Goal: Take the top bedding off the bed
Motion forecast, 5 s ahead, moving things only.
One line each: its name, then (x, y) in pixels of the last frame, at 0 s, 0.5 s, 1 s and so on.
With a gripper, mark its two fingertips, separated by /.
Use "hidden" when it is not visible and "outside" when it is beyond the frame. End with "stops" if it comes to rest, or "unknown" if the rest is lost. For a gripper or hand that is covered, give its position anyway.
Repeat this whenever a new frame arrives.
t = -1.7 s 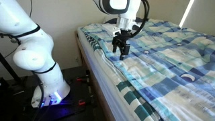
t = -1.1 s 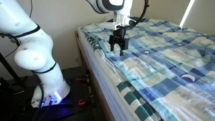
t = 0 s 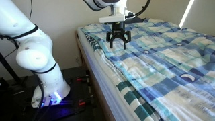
gripper: (125, 49)/(112, 48) (118, 44)/(106, 45) (115, 43)/(104, 44) (114, 44)/(103, 45) (112, 44)/(101, 45) (109, 45)/(99, 47) (111, 48)/(103, 51) (109, 49)/(107, 50) (108, 49)/(107, 49) (109, 48)/(108, 48) (111, 46)/(107, 47)

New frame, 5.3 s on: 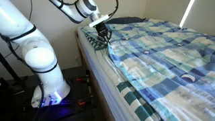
blue checkered duvet: (165, 61) (165, 61) (166, 61) (166, 62) (166, 62) (167, 61) (170, 61) (173, 60) (175, 59) (177, 57) (178, 56)
gripper: (110, 45)/(109, 46) (114, 43)/(113, 44) (127, 42)/(126, 42) (132, 44)/(131, 45) (127, 49)/(126, 49) (133, 41)/(132, 41) (147, 26)/(146, 27) (154, 30)/(152, 31) (153, 32)/(152, 32) (163, 27)/(162, 28) (174, 20)/(172, 21)

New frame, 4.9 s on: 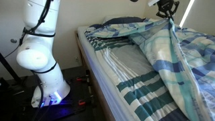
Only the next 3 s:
gripper: (173, 21)/(171, 21) (178, 19)/(172, 23) (183, 11)/(167, 19) (166, 15)/(151, 21) (151, 18)/(138, 23) (140, 18)/(127, 22) (133, 19)/(121, 23)

